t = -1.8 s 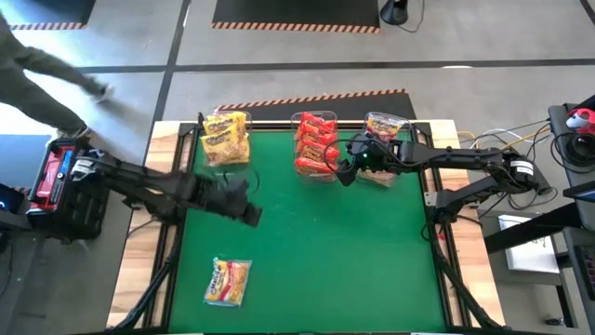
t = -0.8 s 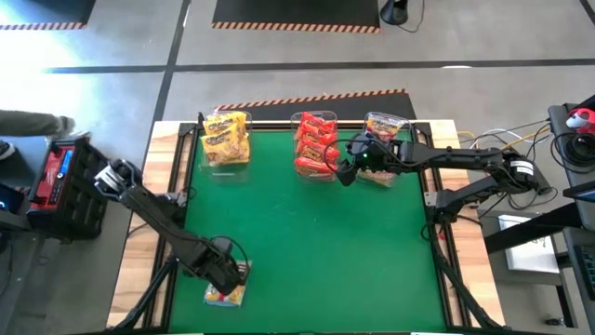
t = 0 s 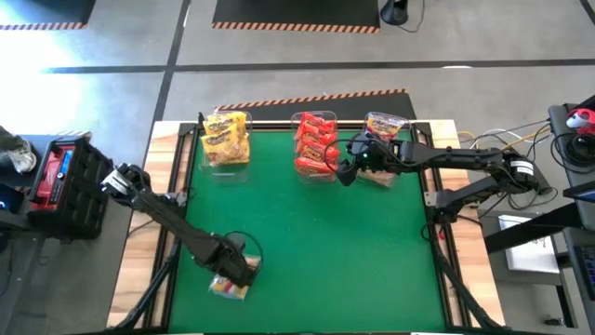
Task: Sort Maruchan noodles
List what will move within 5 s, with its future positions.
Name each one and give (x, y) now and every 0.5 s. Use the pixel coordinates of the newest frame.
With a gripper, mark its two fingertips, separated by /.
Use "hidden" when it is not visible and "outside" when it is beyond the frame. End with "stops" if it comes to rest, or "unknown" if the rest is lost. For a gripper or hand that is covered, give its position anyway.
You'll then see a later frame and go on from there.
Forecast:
Maruchan ramen noodle packet: (234, 276) (265, 248) (278, 237) (279, 237) (282, 234) (292, 230) (302, 224) (304, 224) (313, 224) (320, 225) (320, 225)
robot's left gripper: (230, 271)/(238, 275) (273, 233)/(279, 239) (291, 228)/(294, 236) (275, 232)/(283, 235) (270, 234)/(278, 237) (285, 222)/(291, 228) (310, 218)/(315, 226) (297, 228)/(305, 229) (307, 228)/(316, 232) (312, 225)/(320, 231) (292, 228)/(299, 234)
robot's right gripper: (339, 162)/(348, 153) (339, 162)/(348, 153) (339, 162)/(347, 153) (338, 162)/(347, 153) (339, 162)/(347, 153) (338, 161)/(347, 152) (339, 162)/(347, 152) (337, 160)/(346, 153) (334, 172)/(342, 165) (349, 185)/(357, 177) (349, 184)/(357, 176)

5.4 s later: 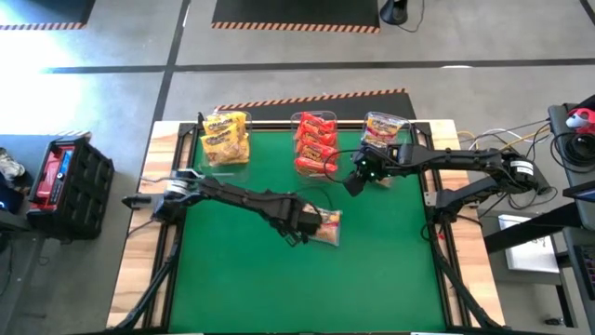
robot's left gripper: (277, 216)/(283, 223) (299, 220)/(305, 224) (305, 221)/(311, 223) (312, 226)/(318, 226) (311, 232)/(317, 232) (301, 239)/(308, 240) (299, 236)/(306, 236) (297, 235)/(304, 235) (298, 231)/(304, 231) (302, 231)/(308, 231) (304, 228)/(310, 229)
robot's right gripper: (350, 177)/(359, 169) (343, 183)/(351, 176) (335, 203)/(342, 195) (340, 216)/(346, 207) (338, 221)/(343, 213) (334, 217)/(339, 209) (328, 220)/(333, 212) (320, 218)/(324, 207) (314, 221)/(317, 210) (310, 224)/(312, 216) (315, 226)/(317, 218)

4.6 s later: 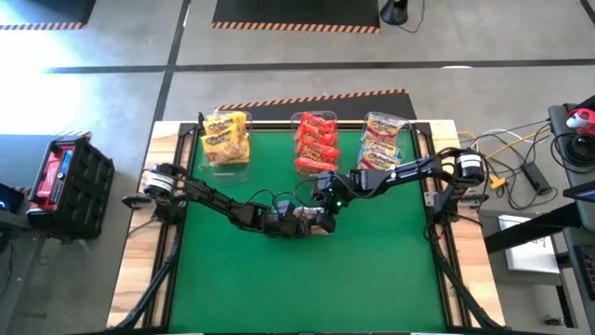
Maruchan ramen noodle packet: (312, 221) (313, 223) (316, 223) (325, 207) (337, 183) (357, 156) (379, 134) (379, 142) (380, 145) stops
robot's left gripper: (303, 230)/(308, 230) (304, 228)/(310, 229) (302, 239)/(308, 240) (300, 242)/(306, 242) (298, 240)/(304, 240) (297, 240)/(303, 240) (292, 235)/(298, 235) (291, 232)/(297, 233) (291, 231)/(296, 231) (290, 207)/(295, 209) (245, 172)/(250, 174)
robot's right gripper: (311, 224)/(313, 216) (315, 226)/(317, 218) (317, 224)/(318, 219) (328, 211)/(328, 207) (343, 184)/(344, 180) (358, 150)/(361, 146) (384, 131)/(388, 127) (384, 144)/(387, 140) (385, 142)/(392, 134) (386, 121)/(395, 113) (396, 126)/(404, 117)

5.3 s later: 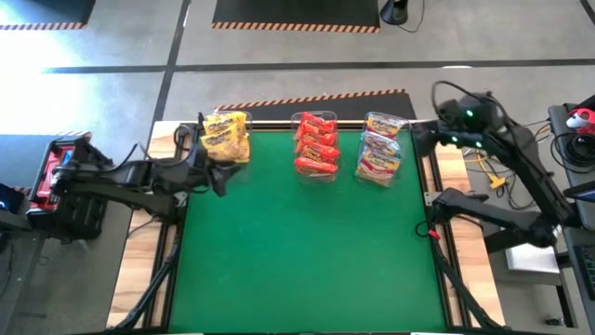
robot's left gripper: (237, 162)/(241, 166) (219, 149)/(223, 155) (214, 140)/(218, 146) (213, 140)/(218, 145) (213, 140)/(218, 145) (213, 141)/(218, 146) (218, 148)/(224, 154) (233, 162)/(238, 167) (230, 171)/(235, 175) (228, 171)/(233, 175) (233, 174)/(237, 178)
robot's right gripper: (409, 131)/(419, 124) (420, 142)/(429, 138) (413, 149)/(421, 147) (396, 149)/(402, 148) (392, 157)/(399, 156) (400, 150)/(409, 150) (408, 147)/(417, 148) stops

